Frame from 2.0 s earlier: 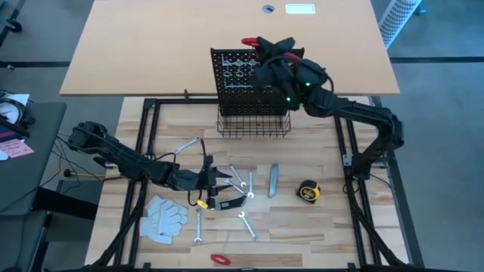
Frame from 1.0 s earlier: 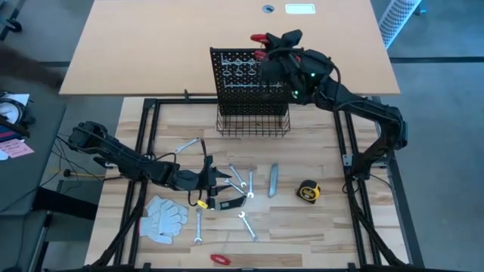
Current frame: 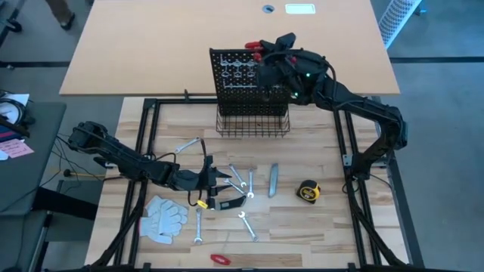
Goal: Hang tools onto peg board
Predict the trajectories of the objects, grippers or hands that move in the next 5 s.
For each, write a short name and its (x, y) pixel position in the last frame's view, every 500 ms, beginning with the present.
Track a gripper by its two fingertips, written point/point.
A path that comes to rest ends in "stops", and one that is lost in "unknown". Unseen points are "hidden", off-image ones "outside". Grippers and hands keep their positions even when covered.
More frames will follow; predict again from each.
red T-handle hex key: (254, 51) (252, 56) (251, 58) (251, 60) (251, 62) stops
red T-handle hex key: (222, 253) (222, 253) (222, 253) (222, 253) (222, 253) (222, 253) (222, 253) (222, 253) (222, 253) (217, 243) (206, 223)
robot's left gripper: (232, 177)/(232, 185) (232, 177)/(232, 185) (232, 177)/(232, 185) (232, 177)/(232, 185) (232, 177)/(232, 185) (231, 181)/(231, 189) (215, 228)/(211, 236) (207, 248)/(202, 256) (217, 263)/(214, 270) (218, 253)/(216, 261) (203, 225)/(203, 233)
robot's right gripper: (262, 47)/(263, 42) (258, 53)/(260, 46) (256, 56)/(259, 45) (258, 54)/(262, 42) (255, 63)/(259, 48) (249, 113)/(251, 97) (258, 208)/(256, 193) (239, 233)/(231, 220) (238, 245)/(230, 232) (255, 250)/(248, 236) (242, 244)/(235, 230)

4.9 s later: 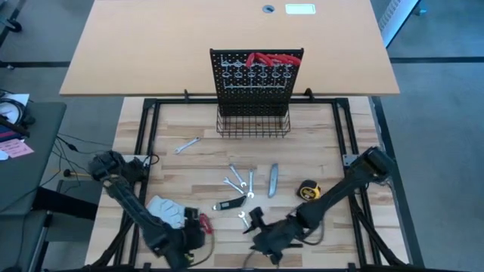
red T-handle hex key: (206, 224) (206, 220) (206, 217) (207, 217) (207, 216) (209, 216) (211, 212) (211, 173) (210, 92) (226, 71) (243, 51)
robot's left gripper: (205, 227)/(204, 234) (205, 220)/(207, 227) (204, 215)/(207, 221) (208, 217)/(208, 224) (204, 219)/(206, 226) (203, 216)/(205, 222) (204, 215)/(205, 219) (210, 170)/(211, 174) (201, 77)/(203, 82) (224, 44)/(224, 47) (234, 41)/(234, 44)
robot's right gripper: (249, 246)/(243, 232) (225, 229)/(222, 215) (242, 227)/(241, 212) (259, 231)/(258, 217) (260, 229)/(259, 215) (260, 230)/(259, 216) (275, 237)/(275, 223) (281, 226)/(284, 213) (275, 208)/(280, 196) (271, 193)/(276, 182) (271, 196)/(276, 184)

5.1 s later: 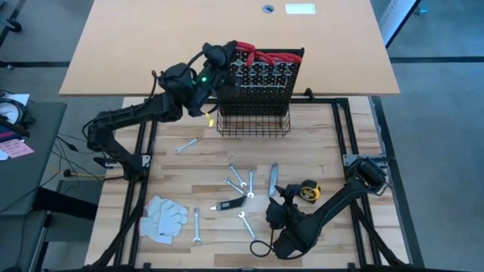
red T-handle hex key: (244, 52) (240, 43) (240, 50) (240, 59) (239, 63) stops
robot's left gripper: (234, 41)/(234, 45) (227, 29)/(228, 32) (233, 42)/(233, 45) (234, 50)/(233, 54) (232, 49)/(231, 58) (218, 45)/(219, 57) (194, 86)/(199, 99) (200, 144)/(203, 153) (189, 153)/(193, 160) (176, 148)/(182, 154) (179, 144)/(184, 149)
robot's right gripper: (271, 196)/(276, 184) (271, 196)/(276, 184) (271, 196)/(276, 185) (271, 196)/(276, 185) (271, 196)/(276, 185) (274, 197)/(278, 186) (284, 191)/(291, 179) (258, 202)/(262, 189) (242, 212)/(243, 197) stops

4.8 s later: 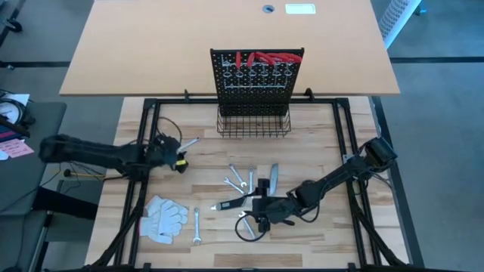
silver wrench: (188, 145) (189, 144) (190, 143) (193, 142) (200, 152) (209, 173) (206, 179) (202, 177) (203, 179) stops
robot's left gripper: (181, 145)/(186, 151) (184, 139)/(189, 145) (190, 134)/(195, 140) (196, 133)/(200, 139) (203, 143)/(206, 149) (217, 179)/(215, 186) (195, 162)/(198, 169) (192, 162)/(195, 169) (197, 164)/(199, 172) (198, 169)/(199, 177) (195, 174)/(193, 182)
robot's right gripper: (244, 210)/(244, 196) (243, 209)/(244, 195) (243, 209)/(244, 195) (243, 209)/(244, 195) (243, 209)/(244, 195) (243, 209)/(243, 194) (223, 204)/(222, 194) (213, 188)/(213, 187) stops

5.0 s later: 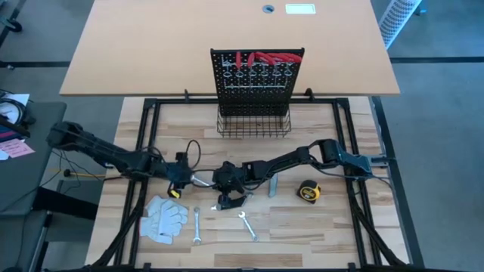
silver wrench: (201, 181) (204, 183) (206, 184) (205, 181) (209, 163) (216, 138) (223, 112) (229, 99) (233, 96) (231, 96) (226, 95)
robot's left gripper: (195, 174)/(193, 182) (198, 177)/(196, 185) (199, 181)/(198, 184) (197, 182)/(197, 183) (213, 155)/(213, 157) (219, 113)/(220, 114) (220, 107)/(222, 108) (222, 108)/(223, 108) (219, 105)/(224, 107) (213, 110)/(220, 117) (204, 163)/(207, 170)
robot's right gripper: (215, 189)/(215, 189) (215, 189)/(215, 189) (215, 189)/(215, 189) (224, 191)/(224, 189) (267, 185)/(268, 184) (269, 183)/(270, 182) (269, 185)/(270, 184) (269, 185)/(269, 184) (269, 185)/(269, 184) (269, 186)/(270, 185) (253, 197)/(254, 192)

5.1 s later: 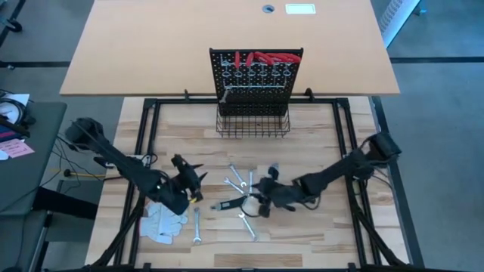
silver wrench: (238, 175) (238, 175) hidden hidden hidden (228, 163) (238, 130) (241, 115) (242, 107) stops
silver wrench: (234, 186) (234, 186) (234, 186) (235, 187) (234, 191) (232, 196) stops
robot's left gripper: (204, 164)/(207, 172) (192, 191)/(192, 199) (195, 191)/(196, 198) (201, 181)/(203, 189) (201, 180)/(204, 187) (204, 182)/(206, 190) (204, 182)/(206, 190) (204, 180)/(207, 188) stops
robot's right gripper: (248, 193)/(250, 186) (228, 190)/(232, 178) (229, 173)/(235, 164) (233, 173)/(234, 171) (225, 182)/(225, 181) (219, 171)/(220, 169) (235, 123)/(236, 122) (238, 104)/(240, 104) (240, 99)/(241, 98) (239, 99)/(240, 98) (235, 101)/(236, 100)

